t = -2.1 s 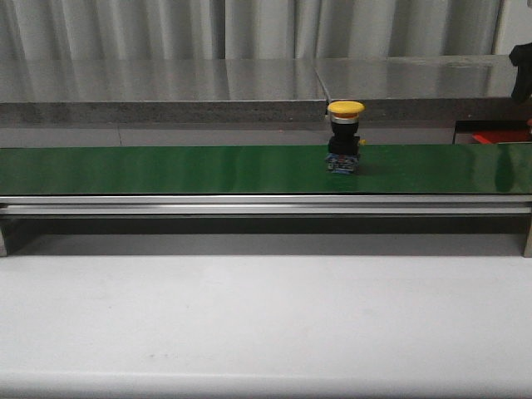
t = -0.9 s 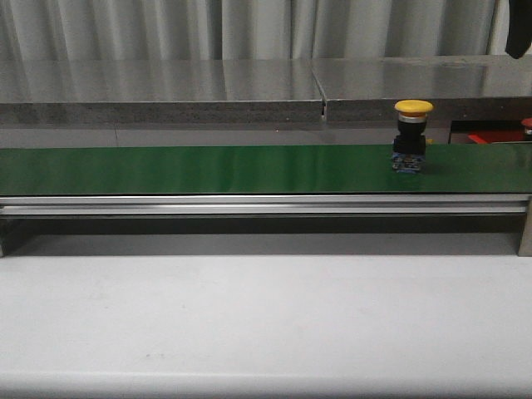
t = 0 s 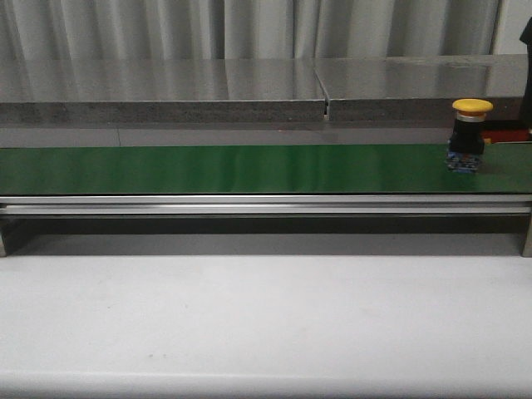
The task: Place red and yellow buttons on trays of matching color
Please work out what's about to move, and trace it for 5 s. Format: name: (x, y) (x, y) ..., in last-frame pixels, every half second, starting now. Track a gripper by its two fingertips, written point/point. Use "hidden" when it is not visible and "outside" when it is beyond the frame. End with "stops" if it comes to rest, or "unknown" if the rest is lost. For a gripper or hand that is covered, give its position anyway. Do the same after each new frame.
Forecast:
yellow push button: (468, 136) (502, 136) (527, 139) hidden hidden hidden hidden hidden hidden hidden hidden
robot's right gripper: outside (518, 127)/outside (522, 136)/outside outside outside outside outside outside outside outside outside

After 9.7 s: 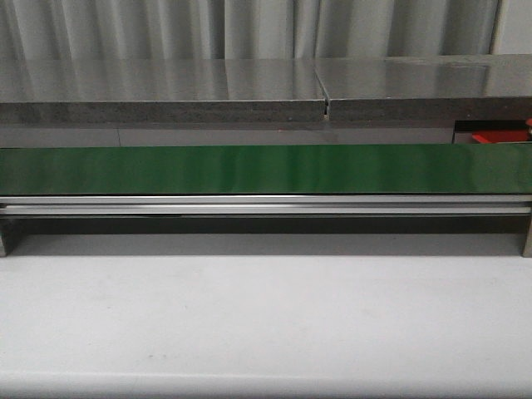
red push button: hidden hidden hidden hidden hidden hidden (11, 143) (35, 140) (63, 140) (91, 140) (120, 140)

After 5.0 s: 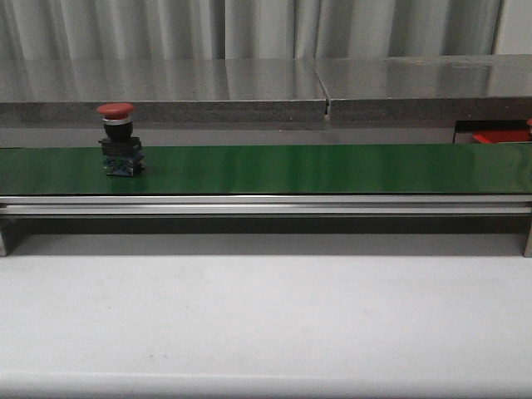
red push button: (120, 140) (154, 139) (188, 139) (215, 139) (244, 139) (274, 139) (304, 138) (334, 138) (364, 138) (394, 138) (426, 138)
yellow push button: hidden hidden hidden (1, 128) (1, 133) (13, 137) (33, 138) (57, 139) (85, 139) (113, 139) (142, 138)
robot's left gripper: outside outside outside outside outside outside outside/(12, 42) outside outside outside outside

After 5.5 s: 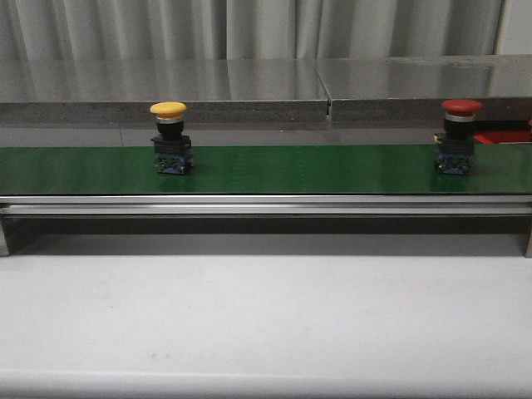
red push button: (457, 137) (488, 136) hidden hidden hidden hidden hidden hidden hidden hidden hidden
yellow push button: (171, 138) (199, 138) (229, 138) (259, 137) (289, 137) (321, 137) (353, 137) (384, 136) (413, 136) (445, 136) (479, 135)
robot's right gripper: outside (478, 85)/(530, 88) (494, 138)/outside outside outside outside outside outside outside outside outside

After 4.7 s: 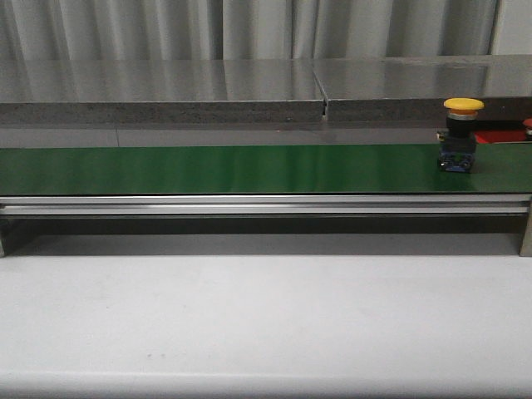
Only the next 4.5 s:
yellow push button: (460, 136) (492, 135) (520, 135) hidden hidden hidden hidden hidden hidden hidden
robot's right gripper: outside outside (530, 111)/outside (528, 141)/outside outside outside outside outside outside outside

